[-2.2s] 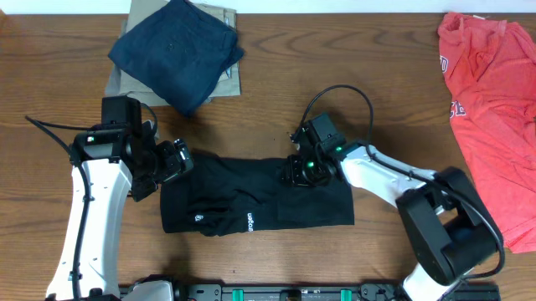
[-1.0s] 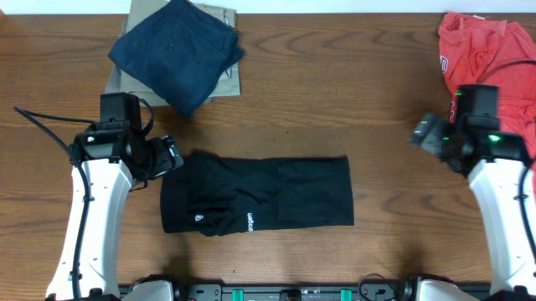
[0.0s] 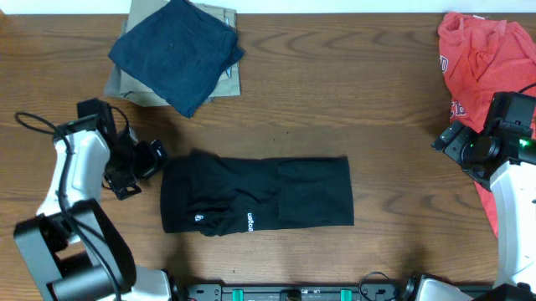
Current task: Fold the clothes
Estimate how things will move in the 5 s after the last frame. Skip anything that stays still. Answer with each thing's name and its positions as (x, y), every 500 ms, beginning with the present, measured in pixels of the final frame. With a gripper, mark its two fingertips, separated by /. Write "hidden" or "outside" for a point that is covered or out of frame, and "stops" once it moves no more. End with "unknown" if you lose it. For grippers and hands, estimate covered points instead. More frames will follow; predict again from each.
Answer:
black garment with white logo: (256, 193) (256, 193) (256, 193) (260, 193) (267, 193) (274, 192) (276, 192) (250, 190) (254, 189) (268, 189) (278, 188)
robot's left gripper: (144, 178)/(174, 157) (152, 180)/(178, 159) (164, 183)/(187, 163) (180, 191)/(197, 174) (192, 194)/(210, 180) (210, 190)/(211, 189) (202, 194)/(203, 194) (172, 171)/(173, 171) (197, 164)/(198, 164) (262, 157)/(263, 157) (289, 161)/(290, 162)

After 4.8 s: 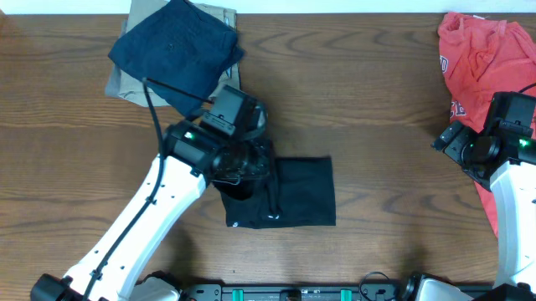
black garment with white logo: (276, 188) (281, 187) (284, 186) (286, 184) stops
robot's left gripper: (280, 160)/(281, 160) (301, 159)/(302, 159) (318, 163)/(319, 163) (321, 168)/(324, 168) (333, 168)/(344, 169) (341, 177)/(353, 180) (294, 145)/(320, 147) (311, 161)/(335, 161) (314, 161)/(338, 160) (316, 160)/(340, 159) (331, 167)/(333, 167)

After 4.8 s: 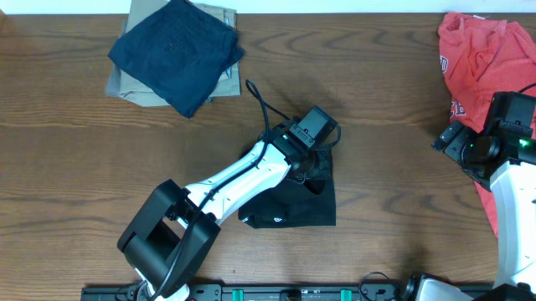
black garment with white logo: (288, 183) (288, 183) (288, 183) (290, 184) (291, 185) (291, 188) (291, 189) (291, 189) (292, 190) (295, 192) (298, 194)
robot's left gripper: (325, 167)/(339, 167) (326, 173)/(327, 173) (327, 177)/(328, 177) (329, 196)/(330, 196) (345, 195)/(346, 195) (348, 192)/(349, 192) (350, 205)/(358, 206) (354, 190)/(363, 192) (277, 149)/(286, 147) (303, 161)/(312, 160) (330, 172)/(338, 172)

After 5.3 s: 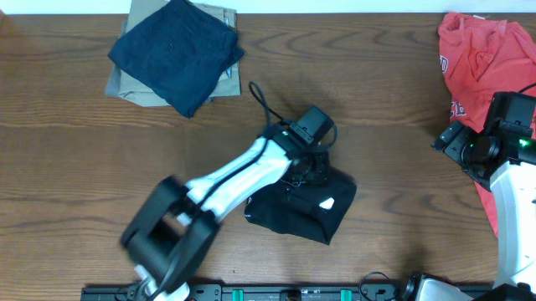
robot's left gripper: (325, 176)/(333, 175) (293, 180)/(302, 180) (257, 216)/(265, 215) (265, 202)/(266, 202) (301, 171)/(302, 171) (329, 186)/(330, 186) (335, 188)/(336, 188) (345, 185)/(346, 185) (348, 192)/(351, 192) (351, 194)/(354, 194) (322, 220)/(326, 219)

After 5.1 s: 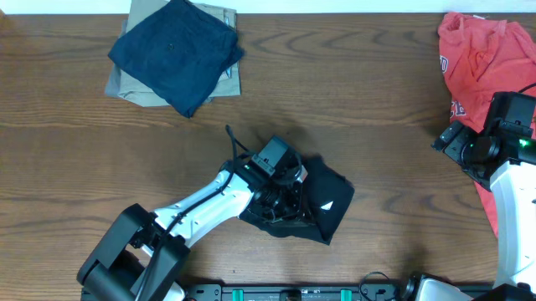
robot's left gripper: (319, 222)/(323, 221) (320, 227)/(324, 227) (330, 234)/(333, 234) (312, 198)/(319, 197) (289, 180)/(295, 179) (291, 181)/(297, 180) (293, 161)/(299, 161) (302, 169)/(310, 169) (304, 155)/(314, 157) (233, 168)/(254, 162) (246, 172)/(274, 176)

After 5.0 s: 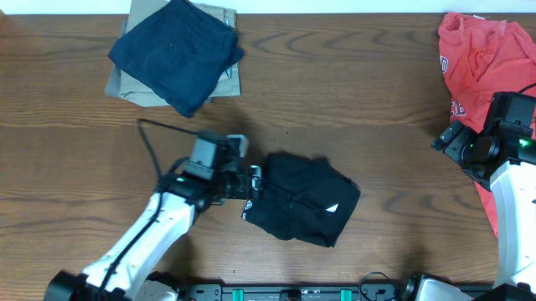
black garment with white logo: (302, 198) (304, 199) (306, 200) (277, 148) (224, 89) (221, 64) (211, 38) (204, 40) (188, 41) (179, 43) (179, 43)
robot's left gripper: (246, 172)/(274, 176) (265, 181)/(290, 185) (281, 189)/(282, 189) (269, 132)/(271, 133) (219, 72)/(221, 72) (217, 47)/(219, 47) (201, 17)/(204, 16) (174, 19)/(176, 18) (134, 27)/(149, 22) (108, 29)/(131, 18) (149, 45)/(164, 40)

